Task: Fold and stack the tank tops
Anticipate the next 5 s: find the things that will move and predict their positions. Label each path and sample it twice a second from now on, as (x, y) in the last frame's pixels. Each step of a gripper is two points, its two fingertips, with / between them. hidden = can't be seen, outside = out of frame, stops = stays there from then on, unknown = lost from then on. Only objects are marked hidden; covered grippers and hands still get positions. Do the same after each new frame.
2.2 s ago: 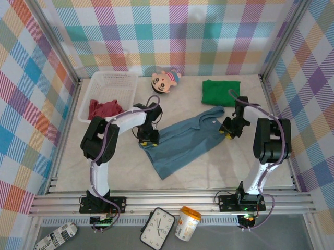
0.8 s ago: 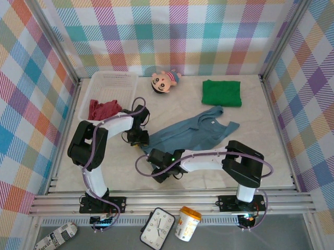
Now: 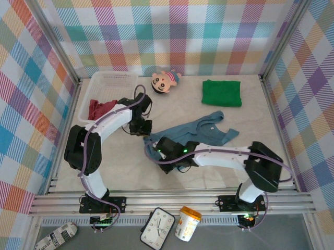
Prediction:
blue tank top: (187, 142) (196, 137) (199, 136) (202, 135) (202, 135) (202, 135) (202, 135) (193, 137) (177, 141) (174, 140) (178, 137)
robot's left gripper: (146, 136)/(147, 136) (172, 123)/(172, 123) (185, 122)/(186, 122) (188, 117)/(195, 116) (176, 120)/(185, 121) (166, 133)/(175, 134) (170, 134)/(175, 134) (165, 133)/(165, 133) (145, 132)/(145, 132) (154, 123)/(154, 123) (167, 117)/(167, 117)
robot's right gripper: (162, 165)/(163, 163) (188, 151)/(189, 151) (201, 149)/(203, 149) (208, 146)/(214, 147) (212, 138)/(219, 141) (185, 159)/(194, 157) (185, 161)/(194, 158) (186, 162)/(186, 162) (166, 166)/(166, 166) (174, 156)/(175, 156) (188, 143)/(188, 144)

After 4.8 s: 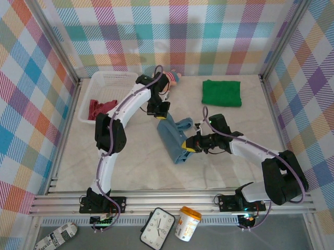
blue tank top: (175, 138) (182, 135) (188, 133) (190, 134) (190, 134) (189, 136) (189, 140) (190, 139) (190, 139) (201, 119) (212, 99)
robot's left gripper: (163, 118)/(163, 118) (173, 114)/(174, 114) (178, 107)/(185, 106) (173, 115)/(180, 115) (173, 122)/(179, 123) (167, 133)/(173, 133) (163, 136)/(171, 135) (168, 139)/(175, 139) (175, 137)/(176, 137) (182, 104)/(183, 104) (192, 91)/(192, 91)
robot's right gripper: (182, 147)/(183, 148) (195, 141)/(195, 142) (204, 140)/(205, 141) (215, 134)/(219, 137) (189, 148)/(194, 150) (201, 151)/(205, 151) (207, 140)/(217, 142) (199, 141)/(208, 142) (201, 139)/(202, 139) (210, 105)/(211, 105) (227, 89)/(228, 89)

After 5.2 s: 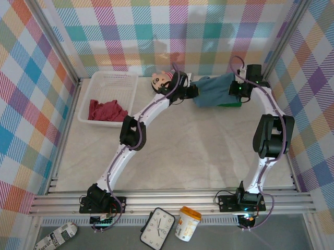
blue tank top: (216, 91) (219, 93) (222, 94) stops
red tank top: (107, 111) (107, 111) (107, 111) (107, 111) (107, 111) (108, 111) (122, 108) (160, 120) (177, 141) (181, 147) (180, 144)
robot's left gripper: (197, 91)/(197, 91) (201, 90)/(206, 90) (194, 92)/(203, 92) (152, 82)/(165, 83) (102, 105)/(115, 104) (107, 114)/(110, 114) (103, 87)/(103, 87) (154, 108)/(154, 108) (169, 135)/(181, 134) (151, 151)/(162, 151) (163, 142)/(163, 142)
robot's right gripper: (232, 90)/(233, 90) (239, 92)/(240, 92) (237, 94)/(244, 96) (232, 88)/(242, 92) (185, 106)/(198, 109) (173, 116)/(186, 117) (179, 112)/(191, 115) (192, 108)/(204, 112) (197, 132)/(208, 136) (184, 150)/(193, 150) (192, 139)/(192, 139)

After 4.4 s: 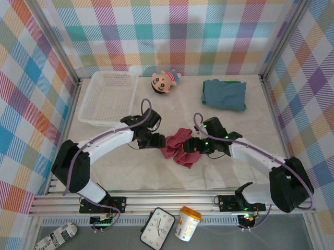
red tank top: (182, 147) (180, 144) (179, 141) (178, 138) (180, 132) (179, 130) (178, 130) (178, 130) (177, 130) (170, 134) (164, 137)
robot's left gripper: (151, 146)/(162, 146) (164, 147)/(164, 147) (139, 120)/(139, 120) (143, 118)/(143, 118) (159, 104)/(165, 104) (161, 129)/(170, 130) (181, 159)/(190, 162) (184, 159)/(192, 160) (183, 157)/(183, 157) (150, 119)/(150, 119) (139, 139)/(139, 139)
robot's right gripper: (184, 148)/(195, 149) (189, 142)/(190, 142) (194, 135)/(194, 135) (197, 140)/(199, 140) (209, 144)/(212, 146) (204, 145)/(213, 148) (200, 148)/(204, 150) (200, 147)/(201, 148) (203, 147)/(203, 147) (208, 131)/(209, 133) (203, 148)/(205, 152)

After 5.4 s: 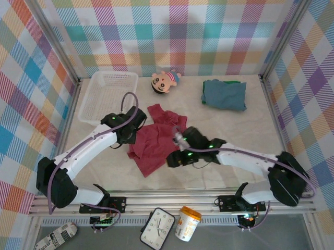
red tank top: (158, 140) (158, 140) (159, 139) (158, 138) (158, 132) (170, 114) (175, 87) (171, 85) (173, 124) (178, 140) (180, 148)
robot's left gripper: (123, 136)/(123, 136) (121, 137)/(121, 137) (120, 139)/(120, 139) (120, 140)/(120, 140) (120, 122)/(120, 122) (120, 94)/(120, 94) (126, 60)/(126, 60) (123, 74)/(123, 74) (141, 156)/(141, 156) (155, 172)/(155, 172) (151, 183)/(156, 188)
robot's right gripper: (167, 163)/(175, 161) (146, 179)/(152, 171) (141, 182)/(146, 171) (143, 172)/(143, 172) (178, 132)/(178, 132) (211, 84)/(212, 83) (210, 40)/(210, 40) (215, 66)/(216, 65) (216, 135)/(216, 134) (222, 159)/(223, 159) (232, 171)/(234, 163)

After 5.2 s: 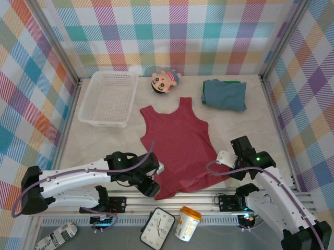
red tank top: (181, 149) (179, 148) (178, 147) (176, 144) (174, 143) (172, 144) (173, 144) (173, 145) (174, 146) (175, 148) (176, 150)
robot's left gripper: (147, 183)/(155, 190) (157, 148)/(167, 151) (152, 157)/(161, 159) (146, 159)/(156, 158) (158, 164)/(169, 166) (170, 179)/(179, 184) (168, 180)/(173, 183) (173, 179)/(180, 184) (175, 183)/(175, 183) (176, 184)/(176, 184) (173, 190)/(175, 191)
robot's right gripper: (233, 172)/(237, 158) (210, 140)/(223, 138) (201, 155)/(210, 159) (193, 138)/(203, 140) (206, 141)/(216, 144) (204, 150)/(212, 154) (206, 150)/(209, 152) (210, 150)/(210, 150) (212, 159)/(213, 160) (213, 162)/(214, 162) (216, 173)/(222, 176)

